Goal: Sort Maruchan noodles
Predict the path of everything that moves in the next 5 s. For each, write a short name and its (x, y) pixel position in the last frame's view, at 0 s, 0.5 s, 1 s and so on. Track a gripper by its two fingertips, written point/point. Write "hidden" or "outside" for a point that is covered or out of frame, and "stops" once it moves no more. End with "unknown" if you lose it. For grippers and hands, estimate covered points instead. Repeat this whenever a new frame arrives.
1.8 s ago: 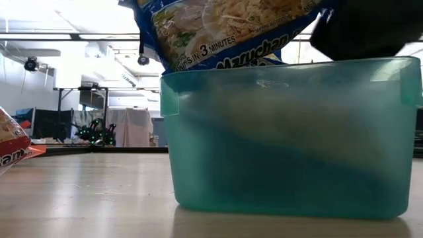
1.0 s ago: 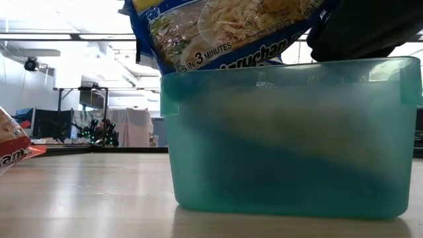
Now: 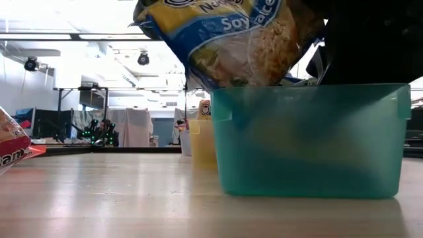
teal plastic bin: (311, 141) (313, 140) (330, 140) stops
blue soy sauce ramen packet: (233, 44) (233, 39) (251, 37) (270, 44) (293, 49) (315, 57) (337, 65) (348, 70) (343, 71) (337, 72) (334, 73)
left gripper: (198, 33)/(192, 30) (201, 29)/(194, 27) (210, 26)/(204, 24) (221, 27)/(214, 26) (229, 24)/(221, 24) (215, 17)/(205, 26) (201, 11)/(189, 27) (199, 14)/(186, 33) (213, 31)/(203, 47) (227, 49)/(219, 61) (237, 74)/(230, 83)
right gripper: (301, 112)/(316, 131) (314, 49)/(332, 83) (338, 21)/(355, 48) (382, 13)/(389, 21) outside outside outside outside outside outside outside

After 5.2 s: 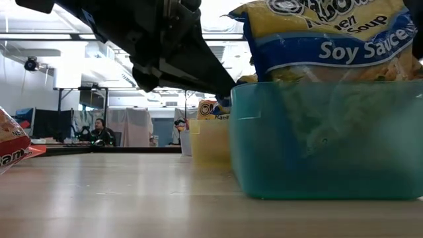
teal plastic bin: (330, 140) (331, 140) (332, 136) (319, 132) (311, 132) stops
blue soy sauce ramen packet: (334, 73) (333, 72) (336, 68) (326, 66) (317, 66) stops
left gripper: (238, 89)/(231, 97) (230, 104)/(225, 112) (228, 107)/(222, 117) (205, 93)/(200, 103) (203, 60)/(198, 68) (207, 33)/(202, 40) (210, 22)/(205, 29) (208, 26)/(203, 33) (206, 24)/(202, 30) stops
right gripper: (415, 56)/(420, 61) (410, 83)/(418, 89) outside outside outside outside outside outside outside outside outside

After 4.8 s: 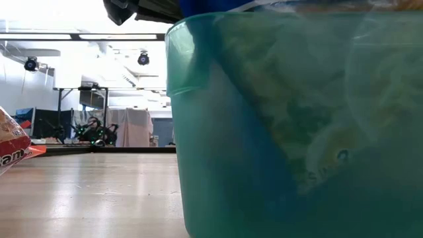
left gripper: (208, 22)/(203, 29) (206, 22)/(201, 29) (190, 15)/(186, 22) (162, 16)/(159, 21) (151, 20)/(148, 25) (150, 22)/(147, 26) (149, 24)/(146, 28) (148, 28)/(144, 32) (147, 31)/(143, 36) outside outside

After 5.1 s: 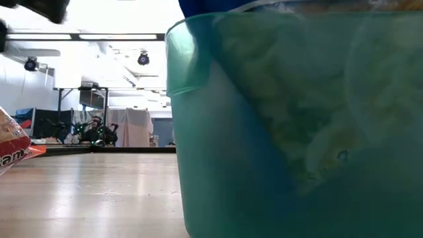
dark red ramen packet: (8, 140) (8, 140) (15, 145) (28, 147) (42, 133) hidden hidden hidden hidden hidden hidden
left gripper: outside outside outside outside (16, 120)/(7, 134) (70, 117)/(62, 127) (137, 113)/(131, 120) (205, 109)/(200, 112) (204, 108)/(198, 111) (204, 109)/(197, 114) (215, 116)/(198, 122)

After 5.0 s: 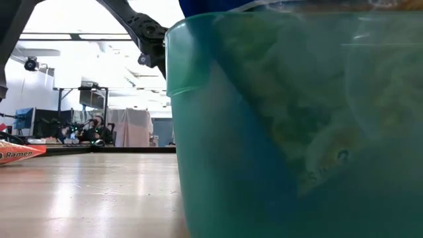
orange ramen packet: (12, 151) (12, 151) (12, 151) (12, 151) (12, 151) (12, 151) (13, 151) (15, 151) (39, 154) (45, 155) (45, 155)
left gripper: (215, 116)/(198, 122) (215, 116)/(197, 122) (215, 89)/(202, 96) (163, 86)/(148, 91) (111, 82)/(95, 87) (48, 83)/(34, 88) outside outside (34, 141)/(13, 143) (40, 95)/(17, 103) outside

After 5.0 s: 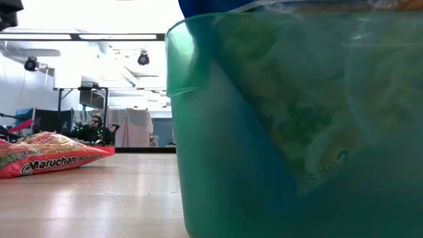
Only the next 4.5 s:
orange ramen packet: (45, 155) (45, 155) (74, 152) (99, 152) (125, 152) (131, 152) (135, 151) (139, 150) (140, 133) (145, 81)
left gripper: outside outside (45, 138)/(23, 157) (79, 135)/(55, 158) (113, 133)/(87, 159) (124, 137)/(99, 162) (136, 143)/(111, 164) (131, 146)/(121, 157) (132, 120)/(126, 125) (139, 69)/(133, 73)

